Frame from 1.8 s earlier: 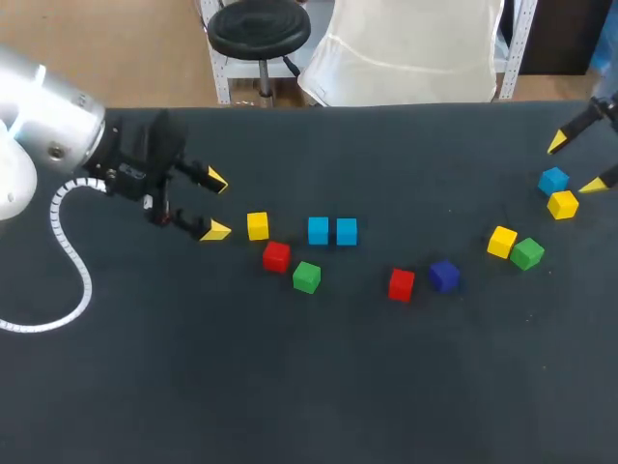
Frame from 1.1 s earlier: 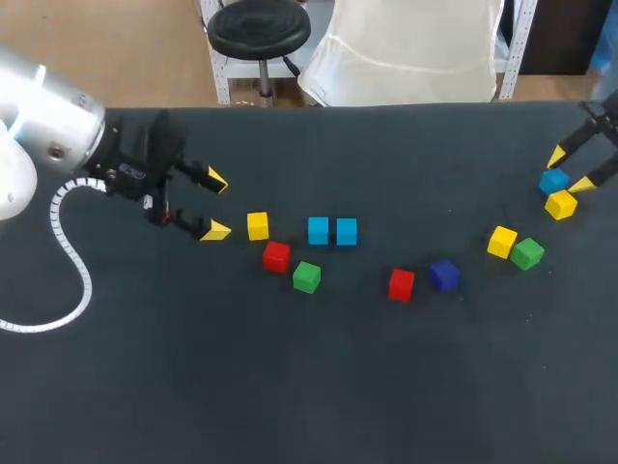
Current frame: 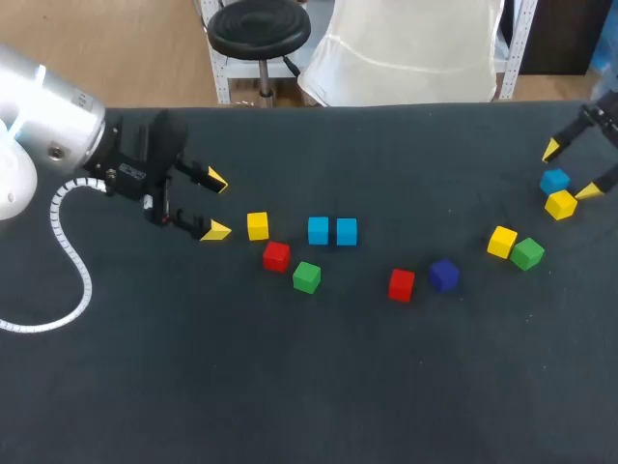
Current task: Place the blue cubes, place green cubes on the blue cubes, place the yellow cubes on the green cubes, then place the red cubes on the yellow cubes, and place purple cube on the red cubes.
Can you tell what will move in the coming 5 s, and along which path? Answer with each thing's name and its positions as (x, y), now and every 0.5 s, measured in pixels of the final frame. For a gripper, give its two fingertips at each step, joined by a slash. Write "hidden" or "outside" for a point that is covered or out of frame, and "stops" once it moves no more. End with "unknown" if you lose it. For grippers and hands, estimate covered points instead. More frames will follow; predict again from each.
light blue cube: (554, 182) (553, 181) (551, 179) (542, 174) (521, 162) (500, 150) (494, 145) (499, 144) (463, 175) (427, 206) (406, 219)
robot's right gripper: (574, 195)/(545, 162) (570, 191)/(546, 161) (561, 186)/(547, 168) (562, 176)/(553, 164) (553, 140)/(546, 128) (506, 144)/(499, 133) (513, 149)/(506, 136) (509, 152)/(504, 138) (475, 188)/(472, 174) (435, 217)/(435, 202) (405, 232)/(405, 217)

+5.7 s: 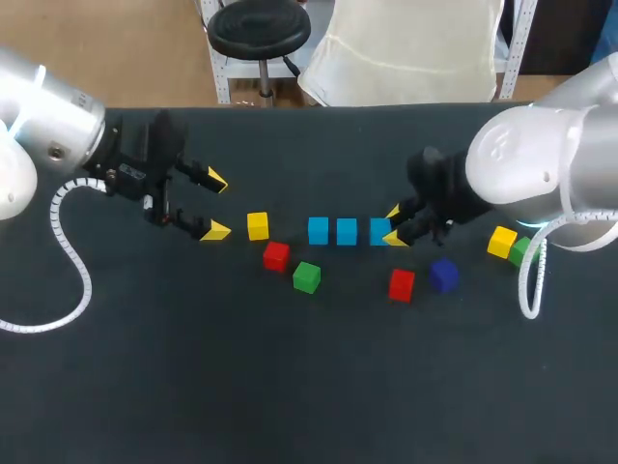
robot's right gripper: (388, 240)/(389, 225) (384, 242)/(385, 227) (384, 239)/(385, 225) (384, 239)/(385, 225) (382, 251)/(384, 216) (399, 232)/(404, 191) (465, 205)/(476, 164) (530, 230)/(556, 193) (547, 254)/(576, 215) (537, 271)/(564, 231) (523, 273)/(549, 234)

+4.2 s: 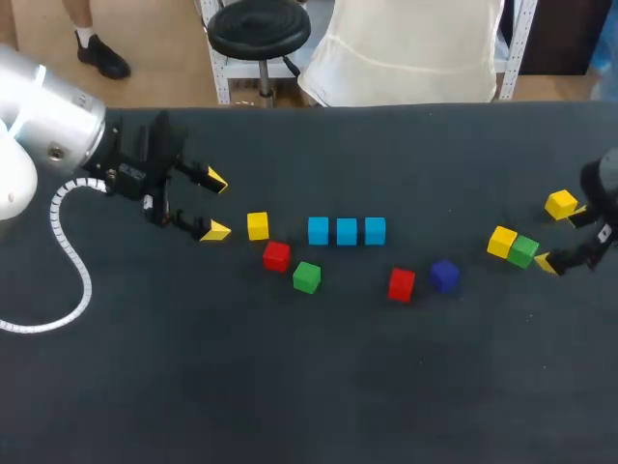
green cube: (522, 251) (522, 251) (523, 250) (524, 248) (526, 240) (521, 212) (491, 187) (447, 199) (404, 210) (369, 219) (368, 218)
robot's right gripper: (543, 261)/(574, 222) (532, 270)/(559, 230) (518, 275)/(542, 237) (521, 264)/(537, 239) (528, 253)/(536, 240) (532, 217)/(537, 201) (492, 194)/(492, 176) (427, 206)/(426, 190) (391, 218)/(390, 202) (375, 229)/(373, 212) (365, 227)/(364, 212)

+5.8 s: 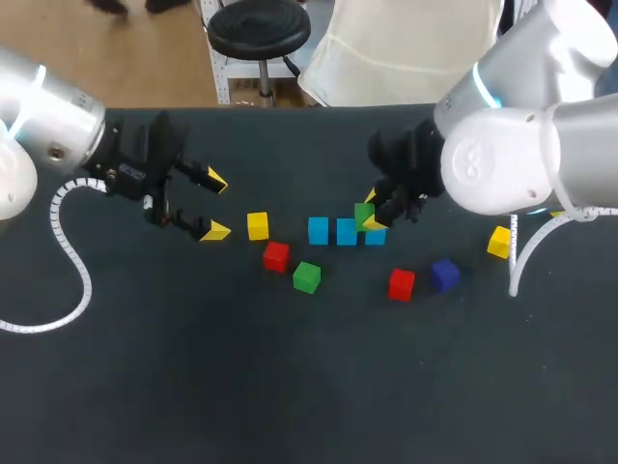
robot's right gripper: (369, 224)/(370, 209) (369, 224)/(369, 209) (368, 225)/(368, 210) (367, 224)/(367, 210) (368, 225)/(368, 210) (368, 225)/(368, 211) (367, 229)/(367, 209) (371, 223)/(373, 182) (439, 201)/(442, 160) (497, 201)/(496, 159) (522, 201)/(513, 162)

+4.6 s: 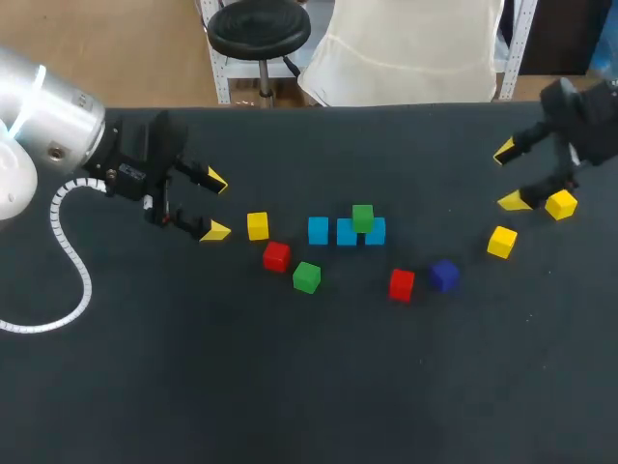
green cube: (307, 277) (307, 277) (307, 277) (307, 277) (307, 277) (307, 277) (307, 277) (307, 277) (307, 277) (309, 266) (311, 253)
robot's left gripper: (223, 189)/(225, 232) (223, 189)/(225, 232) (238, 197)/(231, 245) (275, 217)/(245, 265) (276, 215)/(243, 258) (313, 242)/(279, 285) (315, 254)/(284, 297) (313, 252)/(285, 295) (314, 257)/(290, 294) (309, 266)/(298, 283) (320, 255)/(311, 270)
robot's right gripper: (503, 204)/(499, 162) (524, 201)/(514, 162) stops

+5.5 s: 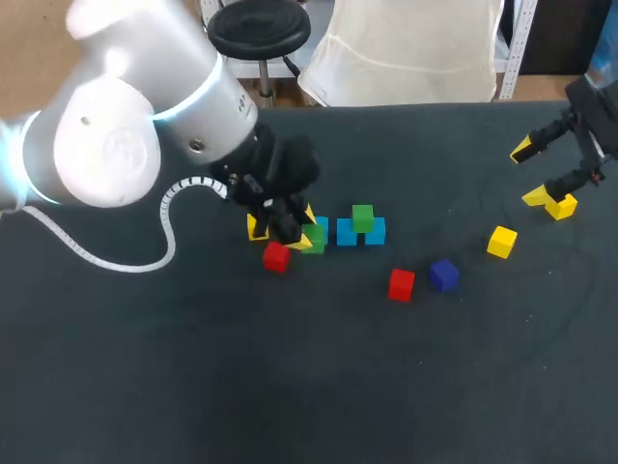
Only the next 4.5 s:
green cube: (313, 239) (319, 230) (326, 222) (331, 216) stops
robot's left gripper: (311, 227)/(307, 244) (326, 214)/(323, 230) (330, 203)/(327, 217) stops

